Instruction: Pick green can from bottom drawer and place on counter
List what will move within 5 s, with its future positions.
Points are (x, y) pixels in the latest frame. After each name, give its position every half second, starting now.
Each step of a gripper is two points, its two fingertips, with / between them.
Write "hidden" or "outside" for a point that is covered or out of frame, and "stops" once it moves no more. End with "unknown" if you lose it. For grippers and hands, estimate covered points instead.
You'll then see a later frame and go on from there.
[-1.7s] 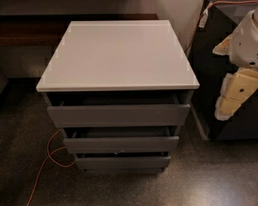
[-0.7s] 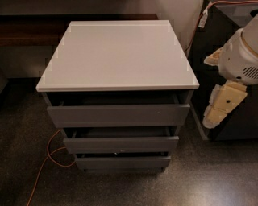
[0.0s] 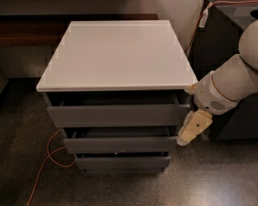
robot gripper: (185, 90)/(180, 144) (176, 98)/(172, 152) (167, 106)/(164, 159) (158, 116)/(156, 168) (149, 128)/(147, 179) (142, 138)/(140, 187) (140, 140)/(137, 189) (136, 143)/(135, 191) (130, 150)/(132, 195) (131, 154)/(133, 195) (131, 155)/(133, 194)

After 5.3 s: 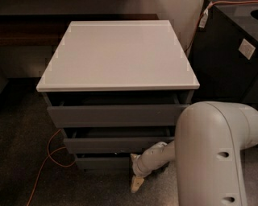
robot gripper: (131, 154)/(133, 192) (131, 153)/(132, 190) (130, 153)/(131, 189) (130, 154)/(131, 189) (130, 155)/(130, 189) (133, 154)/(133, 186) (136, 153)/(135, 184) (137, 153)/(136, 176) (138, 154)/(137, 165) stops

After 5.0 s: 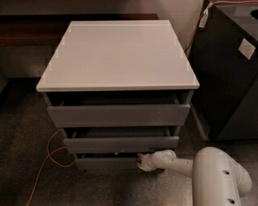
gray drawer: (123, 161) (123, 161) (123, 161) (123, 161) (123, 161) (123, 161) (123, 161) (123, 161) (123, 163) (123, 166) (123, 168)
green can: (119, 148) (119, 148) (119, 148) (119, 148) (119, 148) (119, 148) (119, 148) (119, 149) (118, 152) (118, 157) (118, 160)
robot gripper: (138, 154)/(137, 164) (138, 154)/(137, 164) (138, 154)/(137, 164) (138, 154)/(137, 164) (138, 154)/(137, 164) (138, 154)/(137, 164) (138, 154)/(137, 164) (138, 155)/(138, 170) (139, 157)/(139, 189) (137, 165)/(135, 195) (136, 169)/(134, 193)

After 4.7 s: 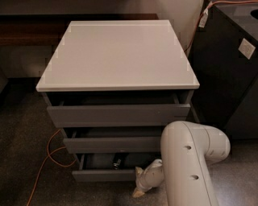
gray drawer: (123, 167) (123, 168) (123, 169) (122, 172) (122, 174) stops
green can: (118, 159) (118, 161) (118, 162) (119, 167) (119, 170) (119, 171) stops
white bowl: hidden hidden (97, 146) (97, 150) (97, 154) (96, 155) stops
robot gripper: (136, 167)/(133, 196) (136, 170)/(134, 191) (135, 172)/(134, 186) (135, 177)/(134, 187) (134, 180)/(133, 189) (133, 181)/(132, 189) (132, 182)/(131, 189) (132, 181)/(131, 192) (131, 179)/(129, 199) (134, 173)/(131, 204) (135, 172)/(132, 204)

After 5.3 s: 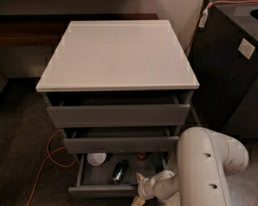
gray drawer: (122, 176) (122, 176) (122, 176) (122, 180) (122, 181) stops
green can: (119, 173) (119, 173) (119, 174) (118, 180) (118, 183) stops
white bowl: (97, 156) (97, 156) (97, 157) (96, 163) (96, 165) stops
orange can: (142, 153) (142, 153) (142, 154) (143, 159) (143, 161) (143, 161) (143, 161) (143, 161) (143, 162) (143, 162) hidden
robot gripper: (136, 173)/(132, 204) (137, 176)/(133, 204) (135, 182)/(133, 197) (135, 190)/(134, 201) (135, 192)/(133, 204) (135, 193)/(133, 204) (135, 194)/(133, 204) (134, 193)/(132, 204) (132, 195)/(131, 204) (135, 179)/(134, 204) (135, 171)/(135, 204)

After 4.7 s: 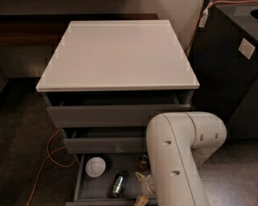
robot gripper: (135, 173)/(135, 204) (134, 169)/(134, 204) (133, 166)/(133, 204) (131, 166)/(134, 204) (125, 167)/(131, 204) (120, 168)/(126, 204) (115, 168)/(120, 204) (110, 169)/(117, 204) (106, 170)/(117, 204) (104, 172)/(117, 203) (103, 174)/(117, 202)

